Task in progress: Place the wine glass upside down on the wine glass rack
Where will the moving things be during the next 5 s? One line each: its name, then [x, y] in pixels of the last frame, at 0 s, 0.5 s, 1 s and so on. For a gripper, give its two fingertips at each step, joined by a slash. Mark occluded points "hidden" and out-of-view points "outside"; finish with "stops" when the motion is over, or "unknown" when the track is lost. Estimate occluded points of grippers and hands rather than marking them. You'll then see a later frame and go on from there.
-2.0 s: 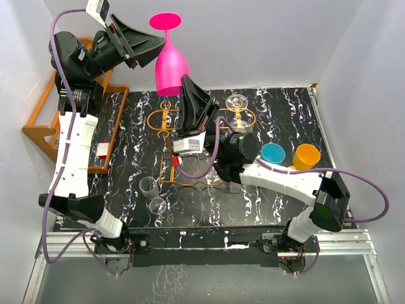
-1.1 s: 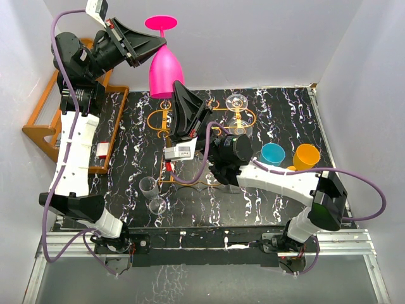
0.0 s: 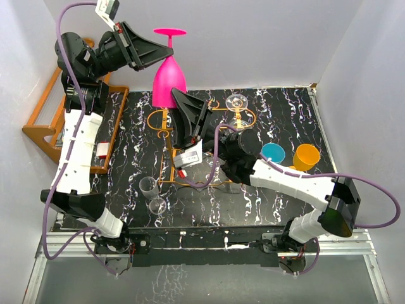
pink wine glass: [170, 75] [166, 73] [143, 77] [146, 142] [154, 162] [158, 158] [161, 158] [162, 160] [163, 159] [171, 145] [168, 145]
robot's left gripper: [173, 51]/[173, 51] [169, 46]/[169, 47] [147, 54]/[148, 55] [152, 122]/[153, 123] [160, 147]/[161, 148] [162, 141]/[162, 142] [163, 141]/[164, 142] [164, 143]/[165, 144] [165, 143]/[165, 144] [164, 142]/[167, 144] [162, 143]/[167, 148]
robot's right gripper: [165, 95]/[170, 90] [160, 108]/[176, 90] [179, 114]/[201, 88] [211, 87]/[244, 66] [203, 104]/[231, 85] [207, 103]/[236, 84] [210, 102]/[240, 83] stops

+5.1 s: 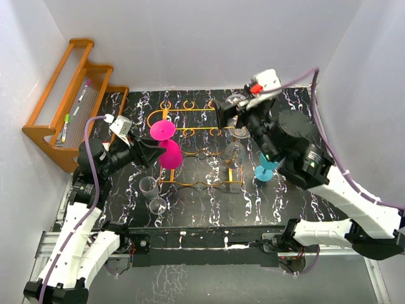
orange wine glass: [302, 161] [302, 161] [302, 161] [302, 161] [302, 161] [302, 161] [313, 129] [331, 52] [276, 33] [247, 20] [207, 38]
robot's left gripper: [158, 142]/[166, 148] [145, 143]/[159, 152] [119, 141]/[144, 150] [99, 143]/[127, 152] [99, 145]/[127, 153] [98, 145]/[126, 153] [88, 132]/[118, 141] [109, 94]/[137, 106] [160, 78]/[167, 73] [175, 63]/[173, 51] [175, 60]/[171, 48]
robot's right gripper: [214, 98]/[244, 85] [278, 104]/[299, 110] [293, 131]/[303, 134] [297, 144]/[305, 147] [297, 145]/[304, 148] [297, 147]/[301, 148] [307, 125]/[309, 126] [339, 35]/[340, 36] [283, 41]/[284, 40] [226, 53]/[227, 52] [199, 68]/[199, 67]

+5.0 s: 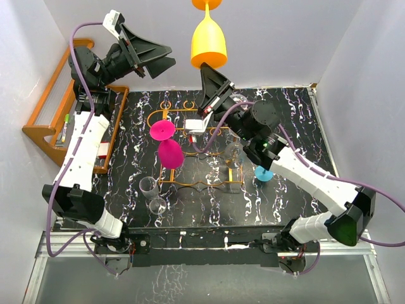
orange wine glass: [208, 36] [191, 55] [184, 64] [176, 73] [171, 77] [170, 75] [172, 73] [172, 73] [171, 71] [166, 64] [158, 67]
robot's left gripper: [175, 60]/[171, 48] [174, 57]/[170, 44] [173, 52]/[170, 40] [176, 57]/[175, 46] [178, 53]/[178, 51] [177, 51]/[177, 49] [175, 52]/[175, 47] [174, 49]/[174, 48] [169, 40]/[169, 40] [166, 34]/[166, 35] [164, 46]/[165, 47]
robot's right gripper: [200, 67]/[200, 66] [189, 94]/[188, 93] [182, 102]/[181, 102] [175, 106]/[175, 106] [174, 105]/[173, 104] [174, 102]/[174, 101] [176, 100]/[176, 99] [177, 99]/[176, 98] [178, 95]/[176, 94] [181, 100]/[176, 95] [197, 114]/[202, 91]

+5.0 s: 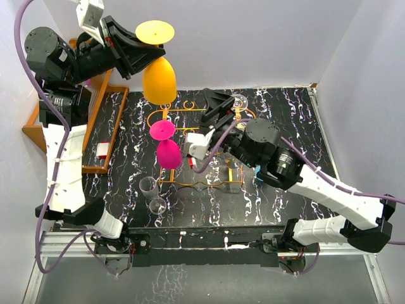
orange wine glass: [158, 67] [150, 69] [146, 73] [144, 97] [146, 107] [153, 109] [160, 110] [162, 111] [164, 114] [165, 117] [165, 118]
robot's left gripper: [164, 46]/[165, 48] [162, 61]/[163, 62] [152, 59]/[153, 60] [146, 82]/[146, 83] [150, 96]/[151, 97] [158, 101]/[159, 102] [166, 102]/[166, 103] [167, 99]/[167, 101] [170, 106]/[170, 107] [170, 109]/[170, 111] [170, 111]/[170, 112]
robot's right gripper: [197, 114]/[203, 91] [199, 82]/[223, 59] [206, 117]/[226, 98] [225, 124]/[246, 109] [219, 124]/[239, 111] [214, 125]/[235, 112] [215, 125]/[236, 112] [214, 125]/[234, 113] [213, 122]/[233, 110] [210, 121]/[231, 109] [212, 117]/[232, 107]

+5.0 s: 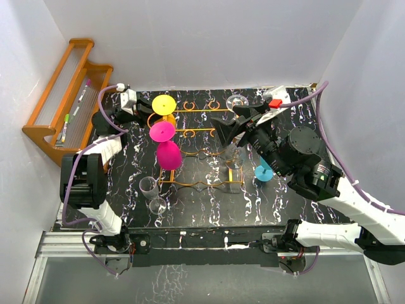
robot's left gripper: [170, 111]/[170, 112] [169, 108]/[171, 122] [165, 106]/[168, 126] [154, 107]/[157, 126] [128, 100]/[134, 121] [111, 99]/[116, 109] [108, 104]/[110, 105] [66, 95]/[70, 89] [17, 68]/[28, 59] [109, 84]/[134, 85] [81, 100]/[111, 102]
robot's right gripper: [211, 117]/[232, 107] [211, 117]/[232, 106] [213, 117]/[234, 106] [213, 117]/[235, 107] [257, 86]/[283, 89] [289, 107]/[309, 119] [282, 146]/[301, 156] [282, 152]/[302, 163] [279, 153]/[298, 164] [281, 152]/[297, 162] [283, 153]/[291, 158]

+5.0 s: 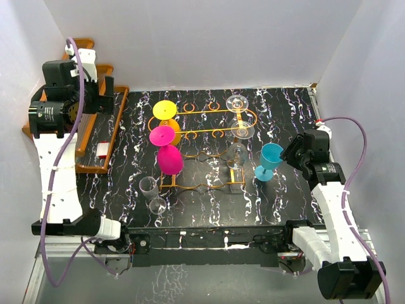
blue wine glass: [270, 161] [271, 160] [276, 130] [286, 31] [225, 38] [190, 44] [171, 59] [166, 63] [161, 67] [160, 67] [156, 66]
robot's left gripper: [81, 100]/[111, 102] [88, 101]/[117, 104] [97, 82]/[125, 89] [143, 65]/[154, 68] [158, 56]/[154, 44] [155, 45]/[152, 32] [158, 49]/[155, 35] [157, 46]/[155, 35] [165, 51]/[164, 43] [164, 46]/[164, 45] [160, 34]/[160, 35]
robot's right gripper: [283, 153]/[291, 158] [284, 156]/[286, 157] [300, 138]/[301, 139] [318, 21]/[319, 21] [247, 36]/[248, 35] [195, 52]/[196, 51] [171, 69]/[172, 68] [165, 75]/[165, 75] [158, 81]/[158, 80] [157, 81]/[157, 80] [158, 99]/[162, 81]

